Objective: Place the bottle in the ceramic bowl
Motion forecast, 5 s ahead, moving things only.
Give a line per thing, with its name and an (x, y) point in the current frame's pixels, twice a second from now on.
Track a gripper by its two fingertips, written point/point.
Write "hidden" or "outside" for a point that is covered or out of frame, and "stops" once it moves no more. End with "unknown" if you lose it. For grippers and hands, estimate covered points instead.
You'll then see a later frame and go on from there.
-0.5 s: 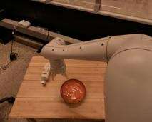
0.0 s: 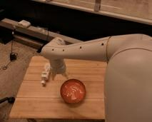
robot's right gripper: (54, 80)/(69, 79) (54, 80)/(69, 79) (54, 80)/(69, 79) (54, 80)/(69, 79) (54, 80)/(69, 79) (51, 79)/(65, 77) (42, 74)/(56, 71) (40, 74)/(52, 71) (41, 74)/(53, 71) (40, 73)/(52, 70) (40, 73)/(51, 71)

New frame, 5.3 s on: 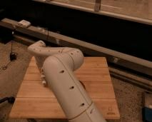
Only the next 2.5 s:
small bottle with white cap and label: (46, 74) (45, 73) (51, 74) (61, 78) (69, 84) (72, 86)
robot's right gripper: (42, 73)/(50, 72) (46, 72)/(47, 71) (51, 71)/(52, 71) (61, 76)/(63, 76) (68, 82)/(73, 81) (66, 83)/(81, 82)

